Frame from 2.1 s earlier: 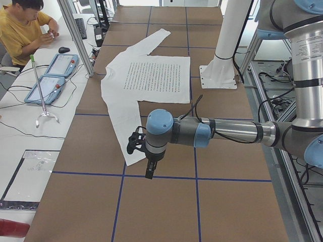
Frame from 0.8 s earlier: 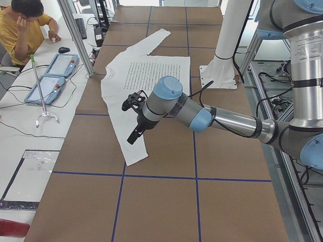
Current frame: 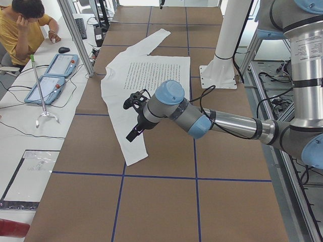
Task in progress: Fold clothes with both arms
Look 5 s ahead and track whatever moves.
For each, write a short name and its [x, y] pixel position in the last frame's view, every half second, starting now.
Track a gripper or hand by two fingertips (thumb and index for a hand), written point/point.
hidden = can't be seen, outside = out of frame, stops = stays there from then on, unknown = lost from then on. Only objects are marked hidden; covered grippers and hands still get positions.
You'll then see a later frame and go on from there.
hand on the left: [22, 17]/[24, 16] [22, 17]/[25, 16] [23, 17]/[26, 17] [23, 17]/[26, 17] [22, 17]/[25, 17] [22, 17]/[25, 17] [24, 19]/[27, 18] [36, 26]/[40, 26] [49, 33]/[53, 34] [57, 38]/[62, 39] [57, 38]/[61, 39]
robot's left gripper: [130, 139]/[142, 127] [131, 139]/[144, 127] [132, 139]/[144, 127] [132, 139]/[145, 127] [132, 139]/[145, 127] [132, 139]/[145, 127] [132, 140]/[145, 127] [132, 140]/[145, 127] [132, 141]/[145, 128] [132, 143]/[145, 130] [132, 148]/[144, 134]
robot's right gripper: [161, 10]/[161, 7] [160, 23]/[161, 20] [162, 29]/[162, 26] [162, 31]/[162, 28] [162, 31]/[162, 29] [162, 30]/[162, 30] [160, 27]/[160, 27] [152, 21]/[152, 21] [141, 19]/[141, 19] [131, 33]/[131, 33] [127, 64]/[127, 64]

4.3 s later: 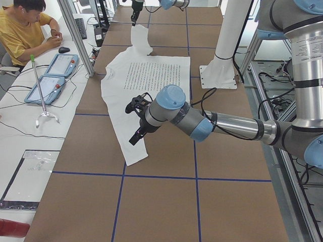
robot's left gripper: [132, 142]/[145, 129] [132, 145]/[145, 132] [131, 151]/[143, 138] [131, 153]/[143, 139] [129, 149]/[141, 136] [116, 138]/[130, 126] [124, 138]/[137, 127] [131, 149]/[142, 138] [140, 155]/[150, 145] [144, 157]/[153, 148] [145, 156]/[150, 151]
robot's right gripper: [134, 25]/[134, 25] [127, 55]/[127, 55] [127, 71]/[127, 71] [126, 75]/[127, 74] [124, 74]/[128, 68] [123, 59]/[127, 53] [132, 34]/[132, 29] [146, 20]/[144, 16] [151, 16]/[149, 12] stops

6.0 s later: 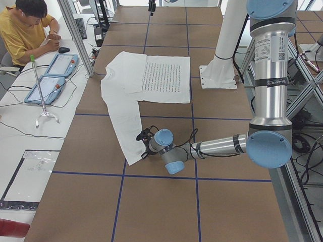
white long-sleeve printed shirt: [139, 91] [140, 88] [140, 85] [143, 82] [145, 80] stops
robot's left gripper: [146, 153]/[147, 153] [138, 137]/[138, 137] [123, 107]/[123, 107] [121, 78]/[121, 78] [135, 59]/[135, 59] [145, 57]/[145, 57] [152, 57]/[152, 57] [154, 61]/[157, 55] [147, 68]/[152, 59] [136, 74]/[144, 66] [126, 84]/[137, 78]
robot's right gripper: [152, 16]/[150, 12] [152, 16]/[150, 12] [152, 16]/[150, 12] [152, 16]/[150, 12] [152, 16]/[150, 12] [152, 16]/[150, 12] [152, 16]/[150, 12] [151, 16]/[149, 12] [147, 25]/[146, 21] [147, 42]/[147, 37] [143, 60]/[145, 53]

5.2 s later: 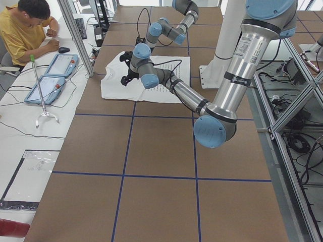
robot's left gripper: [125, 85]/[137, 79] [125, 85]/[137, 79] [125, 86]/[137, 80] [125, 86]/[137, 80] [125, 87]/[137, 81] [126, 88]/[137, 81] [126, 88]/[137, 81] [126, 88]/[137, 81] [133, 86]/[142, 77] [152, 88]/[158, 77] [172, 92]/[174, 81]
robot's right gripper: [143, 64]/[145, 57] [144, 69]/[145, 63] [148, 72]/[148, 66] [150, 71]/[149, 66] [149, 69]/[149, 68] [150, 64]/[150, 64] [150, 61]/[150, 59] [149, 60]/[147, 52] [155, 50]/[154, 43] [165, 48]/[165, 43] [177, 49]/[178, 44]

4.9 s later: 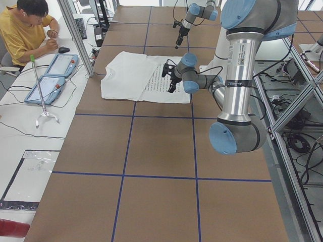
hand on the left: [54, 39]/[58, 42] [54, 39]/[58, 42] [54, 39]/[58, 41] [55, 40]/[59, 42] [56, 40]/[60, 42] [56, 40]/[60, 41] [55, 40]/[59, 42] [55, 39]/[59, 41] [54, 38]/[58, 40] [42, 45]/[46, 46] [34, 47]/[37, 49]
robot's left gripper: [167, 91]/[170, 80] [183, 97]/[183, 86] [184, 101]/[184, 91] [185, 103]/[185, 94] [186, 103]/[186, 95] [187, 103]/[187, 96] [187, 99]/[187, 99] [187, 94]/[187, 93] [188, 89]/[188, 89] stops
robot's right gripper: [175, 49]/[175, 45] [180, 49]/[180, 44] [180, 49]/[180, 45] [180, 49]/[180, 45] [180, 49]/[180, 45] [180, 50]/[181, 45] [181, 50]/[181, 45] [183, 53]/[184, 49] [187, 57]/[188, 53] [187, 59]/[188, 56] [187, 59]/[188, 56]

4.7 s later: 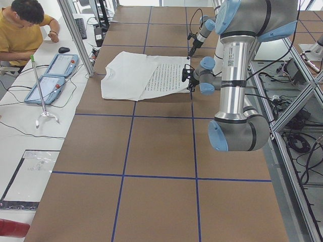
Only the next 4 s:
white long-sleeve printed shirt: [145, 77] [145, 77] [146, 77] [150, 75] [156, 74] [154, 74] [150, 76] [146, 77] [146, 77]
hand on the left: [33, 51]/[37, 52] [34, 44]/[37, 46] [35, 38]/[38, 40] [48, 37]/[51, 39] [56, 37]/[60, 38] stops
robot's left gripper: [188, 89]/[188, 88] [188, 89]/[188, 88] [188, 88]/[188, 88] [191, 80]/[191, 80] [198, 64]/[198, 63] [184, 62]/[184, 61] [159, 65]/[159, 64] [140, 73]/[140, 73] [131, 87]/[131, 87]
robot's right gripper: [187, 59]/[188, 56] [187, 59]/[188, 57] [187, 58]/[187, 58] [187, 48]/[187, 48] [189, 30]/[189, 30] [178, 28]/[178, 28] [161, 27]/[161, 27] [144, 36]/[144, 36] [136, 45]/[136, 45]

